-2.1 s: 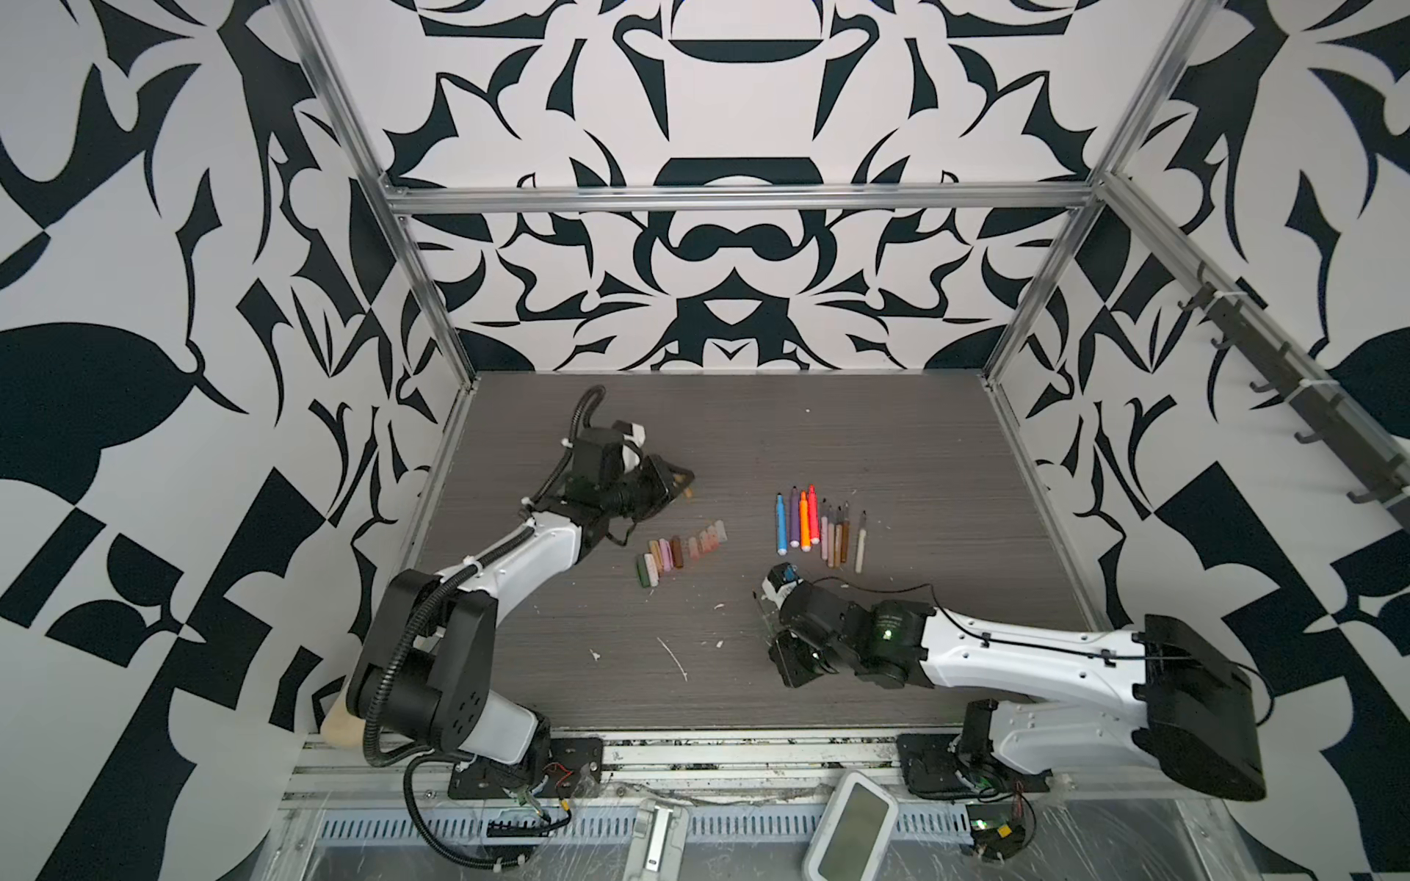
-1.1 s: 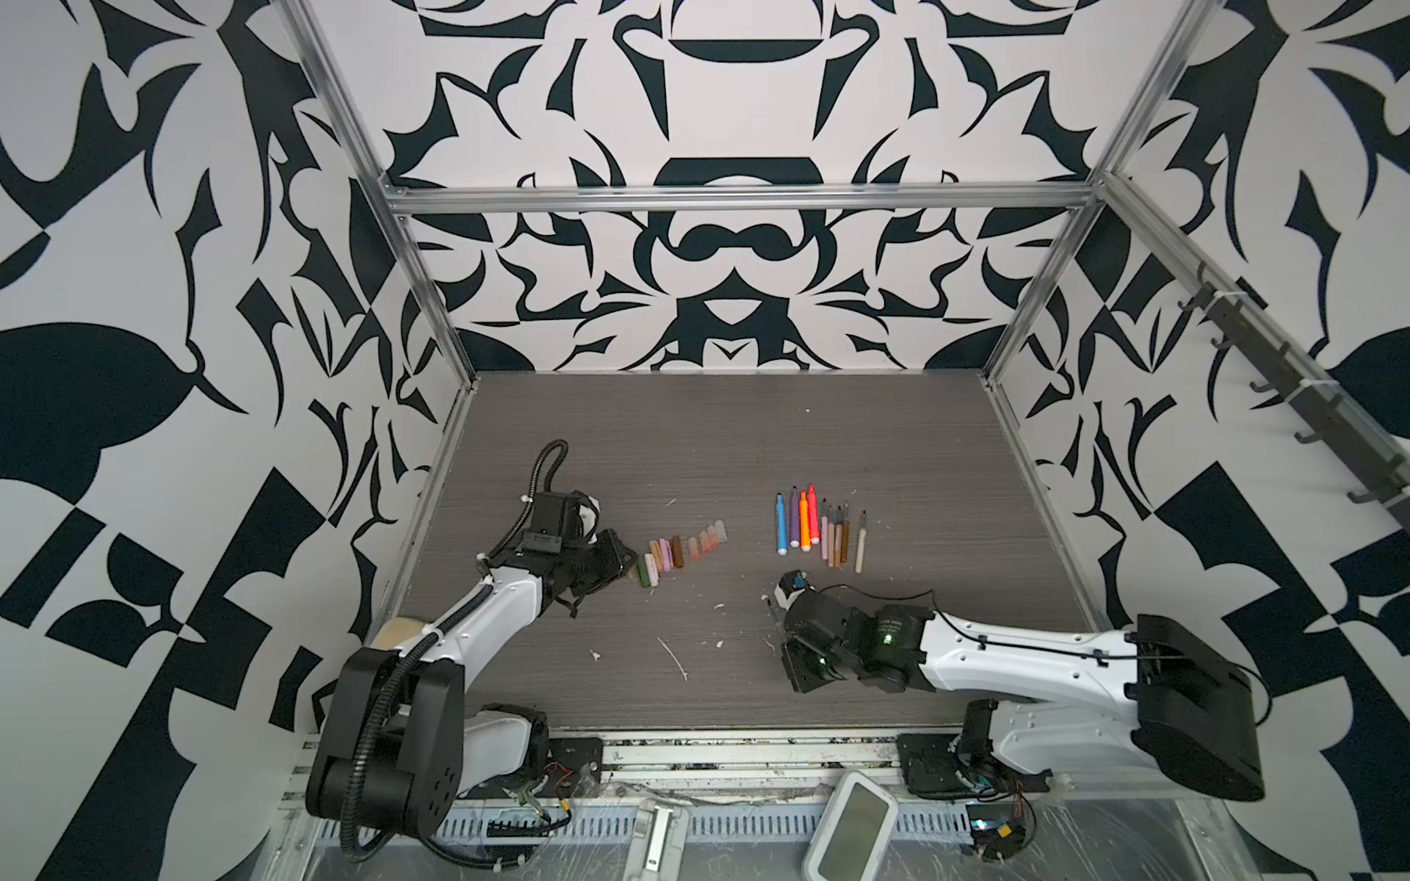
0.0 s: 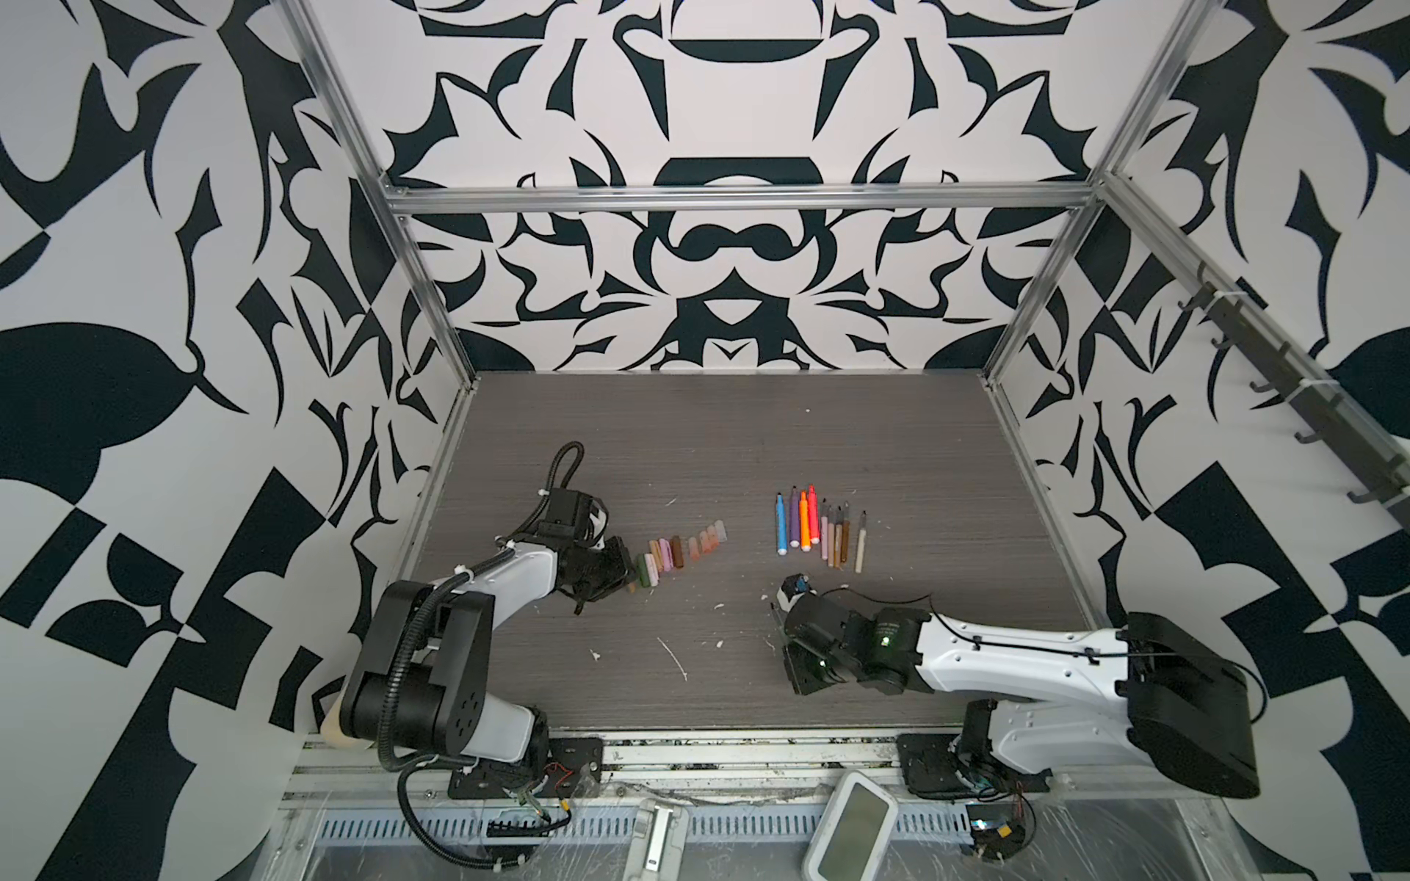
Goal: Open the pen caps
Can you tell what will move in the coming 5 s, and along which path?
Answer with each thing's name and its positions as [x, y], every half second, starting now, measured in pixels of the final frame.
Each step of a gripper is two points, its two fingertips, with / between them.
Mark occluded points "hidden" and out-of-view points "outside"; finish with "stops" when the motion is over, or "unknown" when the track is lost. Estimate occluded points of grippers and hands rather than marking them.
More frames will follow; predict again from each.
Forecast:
ochre pen: [778, 621] [778, 621] [778, 621] [782, 614] [850, 543] [895, 518] [890, 520] [873, 540] [864, 541] [859, 542] [850, 539]
robot's left gripper: [632, 577]/[638, 573] [631, 577]/[641, 571] [630, 578]/[642, 570] [621, 564]/[635, 557] [600, 566]/[621, 556] stops
robot's right gripper: [787, 666]/[791, 665] [787, 666]/[792, 665] [787, 666]/[792, 665] [788, 652]/[793, 650] [862, 564]/[867, 564] [885, 546]/[889, 547] [882, 542]/[886, 543] [868, 560]/[872, 562] [857, 556]/[877, 563] [849, 553]/[877, 565] [835, 532]/[859, 544]

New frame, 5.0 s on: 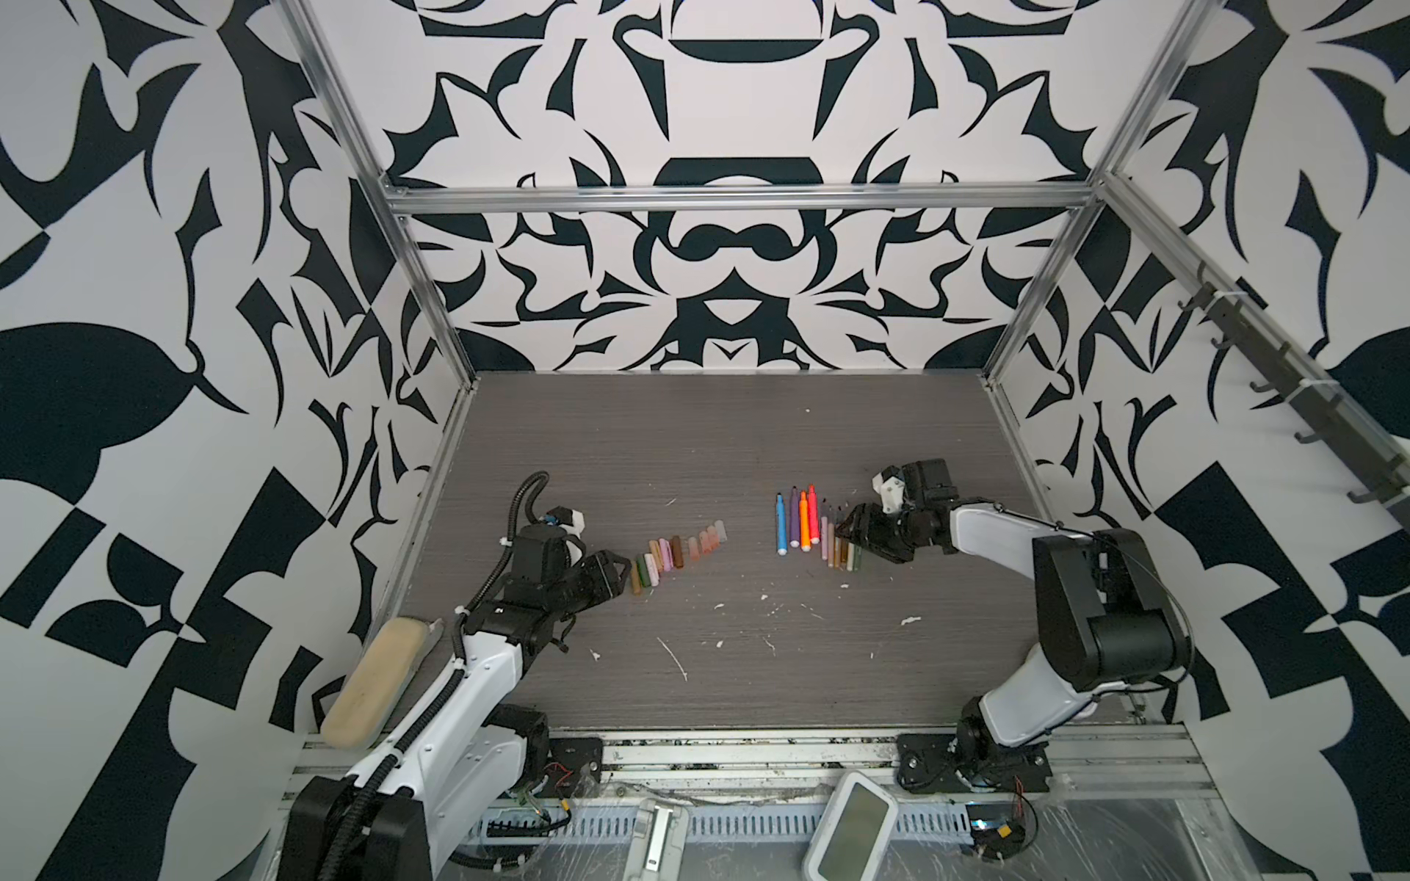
robot's left gripper: [609, 572]/[630, 563] [609, 572]/[629, 564] [609, 571]/[630, 563] [609, 571]/[630, 563] [609, 571]/[630, 563] [610, 571]/[631, 562] [624, 591]/[648, 576] [639, 580]/[660, 563] [639, 577]/[660, 560] [560, 526]/[610, 503] [514, 494]/[571, 474]
robot's right gripper: [837, 534]/[861, 545] [825, 522]/[846, 534] [822, 519]/[843, 533] [823, 518]/[845, 532] [826, 518]/[851, 532] [842, 532]/[870, 546] [868, 580]/[899, 593] [868, 577]/[899, 590] [872, 575]/[904, 588] [924, 516]/[965, 531] [946, 521]/[1007, 544]

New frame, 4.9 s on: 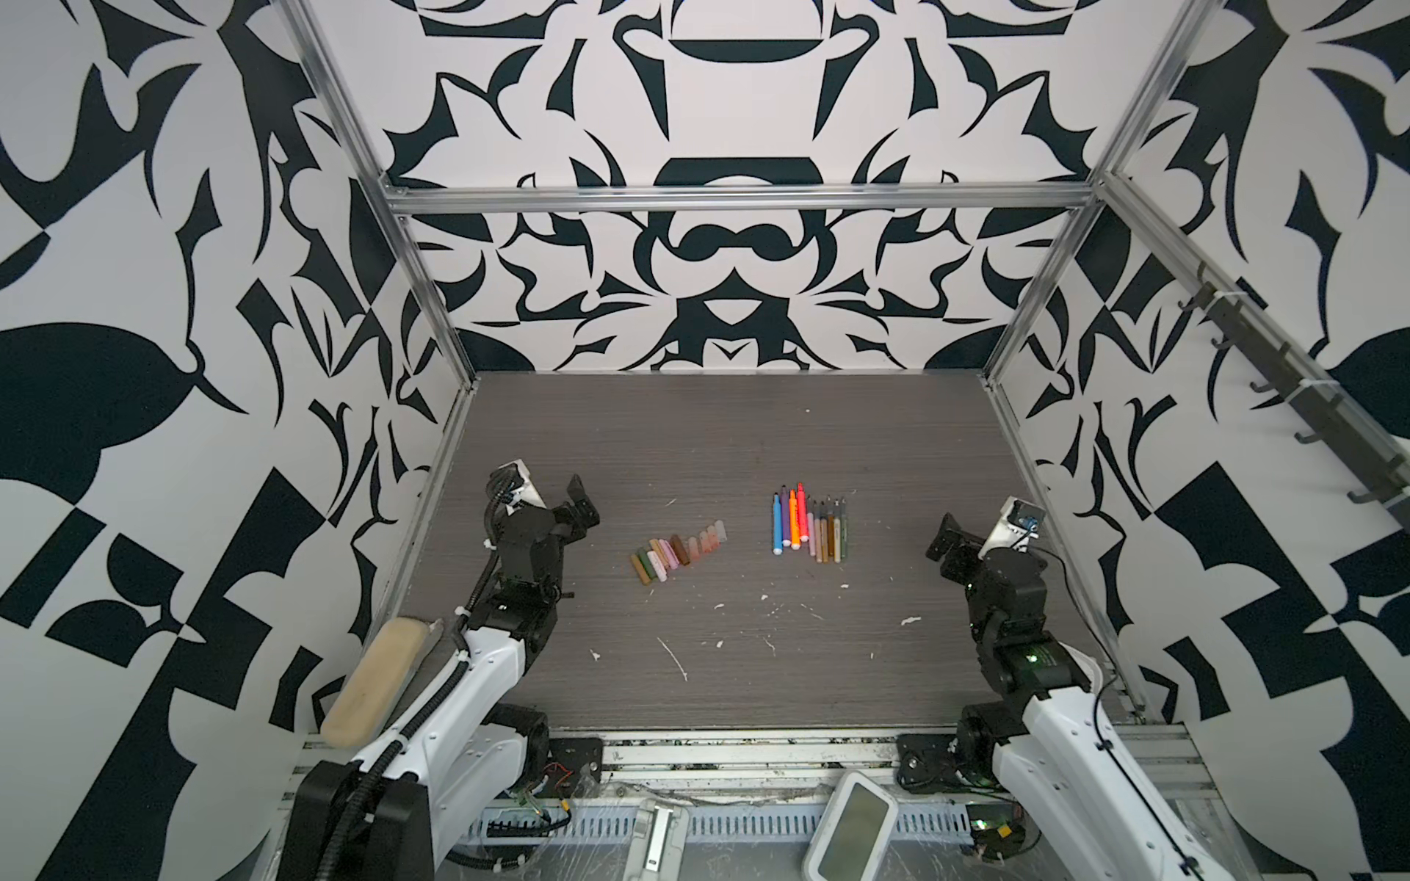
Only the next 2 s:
robot's left gripper: [520, 498]/[576, 477] [504, 506]/[564, 492] [508, 514]/[566, 503] [497, 499]/[554, 485] [492, 506]/[547, 491]
robot's right gripper: [946, 517]/[1006, 540] [931, 528]/[990, 546] [925, 524]/[983, 539] [910, 517]/[968, 526] [894, 495]/[950, 499]

